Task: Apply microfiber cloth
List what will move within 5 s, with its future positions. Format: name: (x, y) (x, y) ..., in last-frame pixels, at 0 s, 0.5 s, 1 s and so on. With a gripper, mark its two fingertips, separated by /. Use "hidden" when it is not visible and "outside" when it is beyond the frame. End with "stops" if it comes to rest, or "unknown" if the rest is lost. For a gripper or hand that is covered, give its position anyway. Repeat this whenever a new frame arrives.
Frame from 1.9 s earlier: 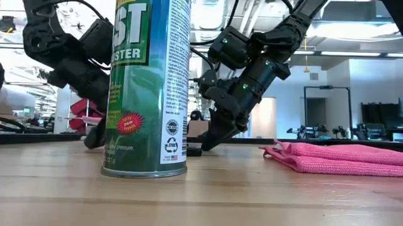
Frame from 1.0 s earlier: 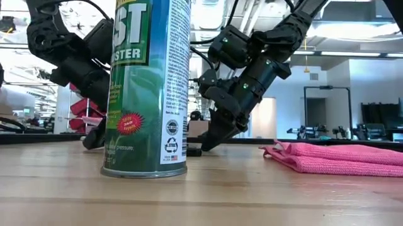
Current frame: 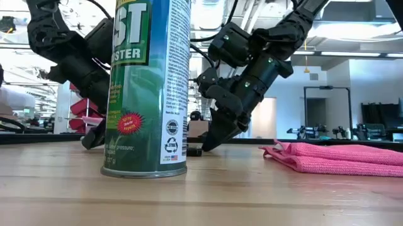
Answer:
black smartphone: (170, 151) (170, 151) (170, 151) (170, 151) (174, 150) (174, 150) (168, 149) hidden hidden (177, 88) (180, 77)
left gripper: (136, 153)/(151, 144) (138, 153)/(153, 144) (139, 153)/(154, 144) (144, 153)/(158, 144) (154, 153)/(164, 146) (156, 152)/(161, 147) (152, 151)/(156, 146) (154, 144)/(157, 139) (156, 140)/(159, 135) (164, 110)/(167, 105) (173, 79)/(174, 75)
right gripper: (206, 151)/(202, 148) (205, 151)/(201, 148) (204, 152)/(200, 149) (204, 152)/(200, 149) (209, 152)/(205, 149) (209, 152)/(205, 149) (203, 152)/(198, 149) (181, 150)/(178, 147) (199, 150)/(196, 147) (233, 129)/(230, 127) (261, 98)/(258, 95)

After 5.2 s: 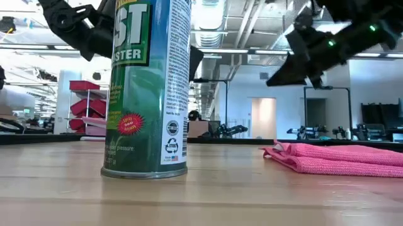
black smartphone: (183, 70) (183, 62) (185, 52) (185, 48) (186, 43) (190, 38) (199, 40) (209, 36) (207, 37) (204, 36) (201, 35)
left gripper: (175, 71)/(176, 67) (176, 60)/(178, 56) (178, 50)/(180, 46) (179, 46)/(180, 42) (180, 41)/(181, 37) (185, 35)/(186, 31) (194, 36)/(195, 33) (205, 30)/(205, 27) (203, 31)/(203, 28) (200, 31)/(201, 28) (196, 30)/(198, 27)
right gripper: (268, 86)/(266, 83) (247, 51)/(246, 47) (227, 46)/(226, 41) (208, 34)/(209, 22) (206, 32)/(206, 17) (205, 27)/(203, 9) (204, 27)/(201, 6) (204, 28)/(200, 9) (203, 28)/(200, 11) (205, 29)/(201, 11) (207, 30)/(202, 11)

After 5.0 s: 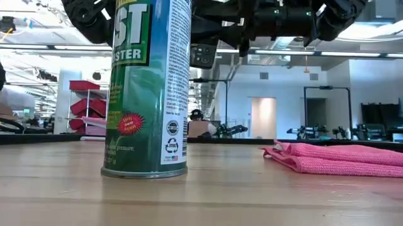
black smartphone: (201, 35) (201, 36) (201, 33) (201, 33) (203, 37) (205, 38) (223, 55) (227, 52) (224, 50) (220, 53) (217, 57)
left gripper: (196, 30)/(198, 27) (196, 31)/(198, 28) (196, 29)/(198, 26) (196, 29)/(198, 26) (195, 31)/(198, 28) (181, 25)/(189, 18) (168, 17)/(178, 9) outside outside outside outside
right gripper: (207, 30)/(202, 11) (212, 28)/(210, 12) (214, 24)/(212, 9) (213, 15)/(212, 10) (212, 18)/(211, 14) (213, 20)/(212, 16) (229, 36)/(228, 32) (233, 32)/(232, 29) (230, 30)/(230, 26) (227, 32)/(227, 28) (224, 35)/(224, 31)

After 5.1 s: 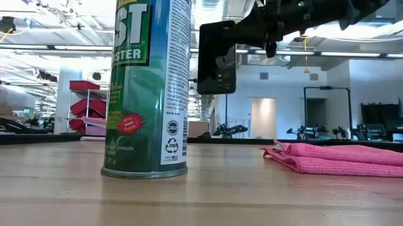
black smartphone: (217, 58) (217, 56) (217, 56) (220, 59) (220, 59) (220, 57) (221, 58) (223, 58) (224, 58) (224, 58) (232, 60)
green and blue spray can: (148, 87) (148, 87) (148, 87) (149, 87) (150, 87) (150, 87) (151, 87) (152, 87) (155, 87) (160, 87) (162, 87)
right gripper: (224, 36)/(223, 32) (224, 34)/(224, 31) (225, 34)/(224, 30) (226, 36)/(226, 32) (227, 36)/(226, 32) (227, 34)/(227, 30) (228, 34)/(227, 31) (230, 34)/(229, 30) (230, 33)/(230, 30) (230, 33)/(230, 30) (238, 36)/(237, 33)

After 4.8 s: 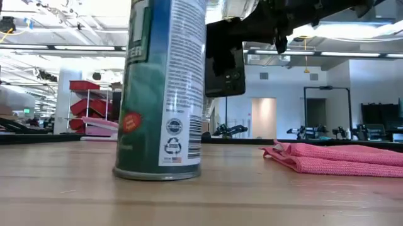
black smartphone: (224, 58) (244, 64) (263, 70) (268, 73) (269, 75) (271, 76) (272, 78) (276, 79) (281, 79) (285, 80) (286, 80)
green and blue spray can: (163, 87) (161, 88) (158, 88) (157, 88) (157, 88) (155, 88) (152, 88) (147, 89) (143, 89) stops
left gripper: outside outside (247, 26)/(251, 23) (254, 31)/(259, 27) (265, 49)/(270, 44) (270, 65)/(275, 61) (273, 80)/(278, 77) (283, 91)/(288, 87) (293, 95)/(298, 91) (296, 103)/(301, 99) (291, 129)/(297, 125)
right gripper: (230, 33)/(230, 30) (249, 41)/(248, 37) (267, 49)/(266, 45) (273, 52)/(271, 48) (274, 53)/(272, 49) (275, 54)/(273, 50) (276, 55)/(274, 51) (279, 57)/(278, 54) (284, 60)/(283, 56) (288, 60)/(287, 57) (288, 61)/(287, 57)

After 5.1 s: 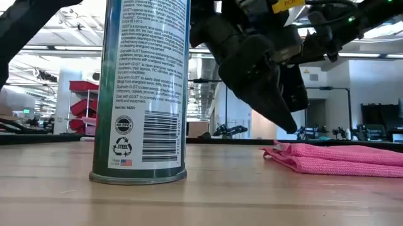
black smartphone: (286, 80) (286, 80) (287, 80) (287, 77) (283, 64) (277, 49) (278, 52) (280, 57) (281, 60) (277, 53) (275, 46)
pink microfiber cloth: (340, 159) (340, 159) (348, 159) (317, 134) (293, 69) (288, 61) (285, 49) (278, 32) (273, 24) (280, 46) (282, 48)
left gripper: (290, 134)/(297, 130) (301, 145)/(310, 141) (300, 156)/(313, 146) (274, 128)/(282, 123) (271, 59)/(277, 56) (264, 55)/(271, 51) (259, 50)/(266, 47) (256, 42)/(262, 38) (254, 37)/(260, 33) (258, 43)/(264, 40) (258, 51)/(264, 47)
right gripper: (288, 61)/(287, 57) (288, 61)/(287, 57) (290, 60)/(288, 56) (289, 57)/(288, 53) (286, 42)/(285, 38) (283, 28)/(282, 24) (283, 31)/(282, 27) (283, 34)/(281, 30) (282, 35)/(281, 31) (281, 31)/(280, 27) (280, 24)/(279, 21)

